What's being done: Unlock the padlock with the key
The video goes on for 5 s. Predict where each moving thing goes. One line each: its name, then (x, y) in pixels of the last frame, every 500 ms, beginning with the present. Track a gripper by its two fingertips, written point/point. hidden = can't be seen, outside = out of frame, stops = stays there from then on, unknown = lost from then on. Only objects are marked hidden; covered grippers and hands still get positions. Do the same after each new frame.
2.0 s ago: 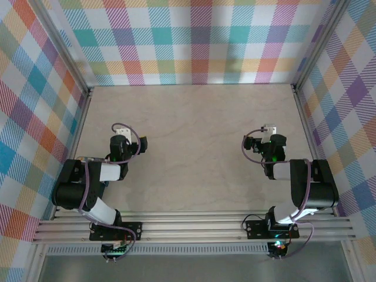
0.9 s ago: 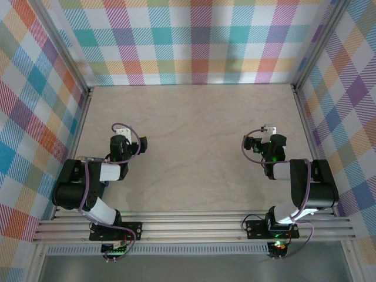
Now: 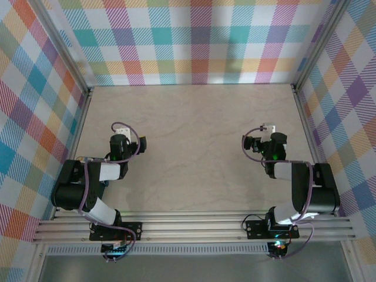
blue painted tin box: (94, 177) (94, 177) (94, 177) (98, 173) (115, 155) (135, 140) (137, 139) (141, 137) (165, 127) (193, 115) (200, 111)
small blue padlock: (106, 183) (106, 183) (106, 183) (110, 178) (126, 162) (144, 151) (146, 151) (149, 150) (171, 139) (195, 128) (201, 125)
robot's left gripper: (121, 139)/(140, 137) (98, 127)/(117, 117) (82, 165)/(95, 147) (90, 169)/(99, 153) (108, 150)/(119, 137) (136, 134)/(149, 123) (121, 137)/(133, 124) (123, 150)/(132, 137) (145, 137)/(155, 127) (172, 122)/(181, 114) (183, 114)/(189, 109)
robot's right gripper: (246, 135)/(265, 134) (247, 114)/(266, 116) (229, 119)/(242, 122) (209, 124)/(222, 125) (209, 124)/(222, 125) (214, 127)/(227, 129) (200, 120)/(211, 121) (184, 125)/(194, 125) (190, 132)/(200, 132) (207, 134)/(216, 135) (232, 138)/(242, 142)

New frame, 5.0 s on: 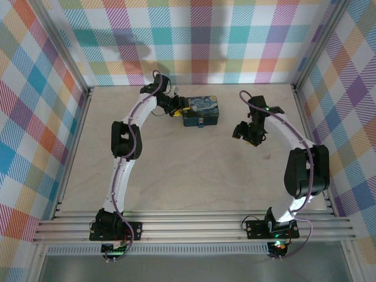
blue painted tin box: (200, 111) (199, 111) (190, 119) (184, 126) (186, 126) (192, 125) stops
small blue padlock: (201, 125) (200, 125) (196, 130) (193, 137) stops
small silver key: (267, 157) (267, 157) (267, 157) (267, 157) (267, 157) (267, 157) (267, 157) (267, 157) (267, 157) (263, 156) (248, 144)
robot's left gripper: (182, 113)/(189, 109) (178, 114)/(186, 111) (174, 124)/(181, 122) (167, 136)/(175, 134) (169, 133)/(176, 130) (173, 124)/(182, 120) (167, 120)/(178, 116) (174, 129)/(184, 126) (176, 129)/(185, 127) (173, 131)/(182, 129) (174, 124)/(182, 120)
robot's right gripper: (237, 138)/(247, 142) (256, 143)/(265, 149) (236, 128)/(245, 133) (196, 110)/(205, 113) (196, 119)/(202, 121) (201, 126)/(211, 129) (244, 124)/(254, 128) (267, 146)/(274, 150) (265, 156)/(270, 159) (263, 157)/(264, 157) (250, 143)/(251, 143)

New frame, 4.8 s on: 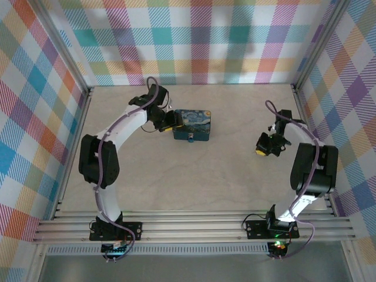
small silver key: (258, 153) (233, 129) (217, 115) (215, 116) (215, 115) (214, 113) (201, 113) (199, 116) (198, 117) (196, 116) (195, 115)
robot's left gripper: (172, 128)/(181, 125) (192, 123)/(199, 119) (208, 117)/(212, 113) (210, 117)/(213, 113) (212, 117)/(214, 114) (212, 113)/(213, 113) (196, 112)/(196, 112) (197, 116)/(197, 116) (197, 117)/(197, 117) (194, 115)/(194, 115) (178, 107)/(181, 106)
robot's right gripper: (257, 152)/(258, 152) (232, 129)/(233, 130) (219, 116)/(220, 116) (218, 117)/(218, 117) (216, 115)/(217, 116) (217, 112)/(221, 116) (216, 103)/(221, 102) (206, 111)/(208, 110) (199, 118)/(201, 117) (197, 116)/(197, 116) (197, 116)/(197, 116)

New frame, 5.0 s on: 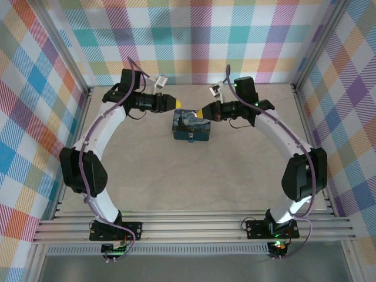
small silver key: (195, 115) (196, 103) (196, 103) (196, 102) (196, 100) (197, 99) (199, 100) (196, 99) (195, 104) (194, 109) (193, 109)
robot's left gripper: (178, 107)/(181, 106) (186, 102)/(188, 100) (193, 98)/(194, 96) (192, 100)/(193, 98) (196, 96)/(196, 96) (197, 96)/(197, 96) (193, 110)/(193, 110) (192, 112)/(192, 112) (196, 114)/(196, 114) stops
robot's right gripper: (197, 115)/(197, 115) (197, 102)/(197, 102) (196, 101)/(196, 101) (197, 99)/(197, 99) (197, 96)/(197, 97) (198, 96)/(200, 99) (201, 95)/(203, 99) (194, 98)/(197, 102) (194, 102)/(199, 107) (195, 106)/(199, 111) (196, 109)/(197, 110)

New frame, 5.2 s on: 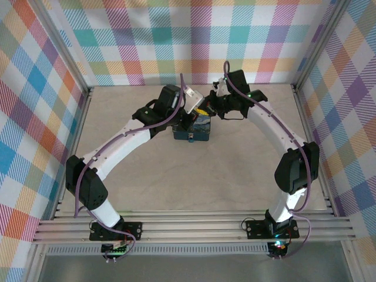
small silver key: (193, 110) (196, 110) (204, 110) (205, 109) (207, 107) (208, 106) (209, 106) (209, 107) (209, 108) (209, 109) (201, 117)
robot's left gripper: (197, 113)/(197, 114) (198, 113)/(198, 114) (189, 102)/(194, 104) (197, 101)/(200, 100) (202, 108)/(202, 107) (207, 107)/(208, 106) (208, 107)/(208, 107) (208, 108)/(209, 107) (208, 109)/(209, 108) (209, 109)/(209, 109) (200, 116)/(200, 116)
robot's right gripper: (196, 110)/(196, 110) (197, 109)/(197, 109) (203, 106)/(203, 106) (205, 104)/(205, 104) (208, 103)/(208, 103) (209, 102)/(209, 102) (209, 102)/(209, 102) (209, 102)/(209, 102) (209, 102)/(209, 102) (209, 102)/(209, 102) (211, 98)/(215, 101)

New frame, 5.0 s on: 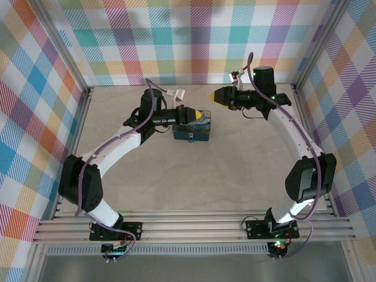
small blue padlock: (191, 139) (191, 139) hidden hidden hidden hidden hidden hidden hidden hidden (201, 141)
small silver key: (202, 116) (182, 135) (172, 147) (170, 149) (170, 149) (169, 147) (168, 147) (170, 149) (171, 149) (179, 146) (186, 147)
robot's left gripper: (200, 115)/(200, 115) (179, 135)/(179, 135) (169, 150)/(169, 150) (167, 153)/(167, 153) (167, 152)/(167, 152) (164, 150)/(164, 150) (165, 150)/(165, 150) (165, 151)/(165, 151) (169, 153)/(169, 153) (179, 149)/(179, 149) (185, 149)/(185, 149)
robot's right gripper: (211, 98)/(215, 101) (204, 123)/(212, 126) (185, 143)/(196, 142) (186, 138)/(198, 137) (189, 139)/(200, 139) (189, 139)/(199, 140) (188, 138)/(197, 138) (191, 137)/(195, 137) (194, 139)/(198, 139) (198, 141)/(202, 142) (201, 138)/(204, 140)

